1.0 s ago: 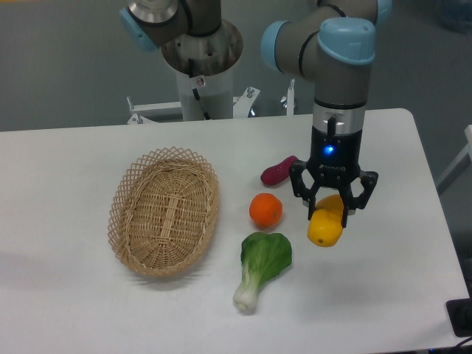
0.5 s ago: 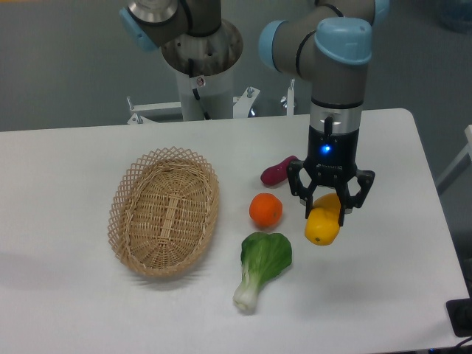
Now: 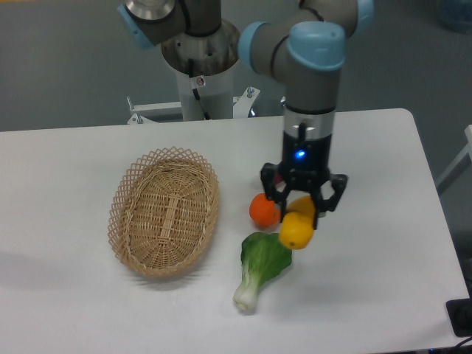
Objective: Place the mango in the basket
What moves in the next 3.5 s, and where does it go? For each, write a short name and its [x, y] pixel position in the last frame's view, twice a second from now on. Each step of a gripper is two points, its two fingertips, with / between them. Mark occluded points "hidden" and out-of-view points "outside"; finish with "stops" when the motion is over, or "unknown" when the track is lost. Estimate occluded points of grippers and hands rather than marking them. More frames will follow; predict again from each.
yellow mango: [298, 223] [230, 223] [179, 220] [164, 222] [159, 224] stops
gripper: [312, 226]/[288, 222] [241, 226]/[220, 221] [186, 221]/[168, 215] [165, 224]/[149, 216] [169, 226]/[137, 210] [176, 233]/[142, 217] [254, 234]/[209, 229] [315, 196]/[271, 184]

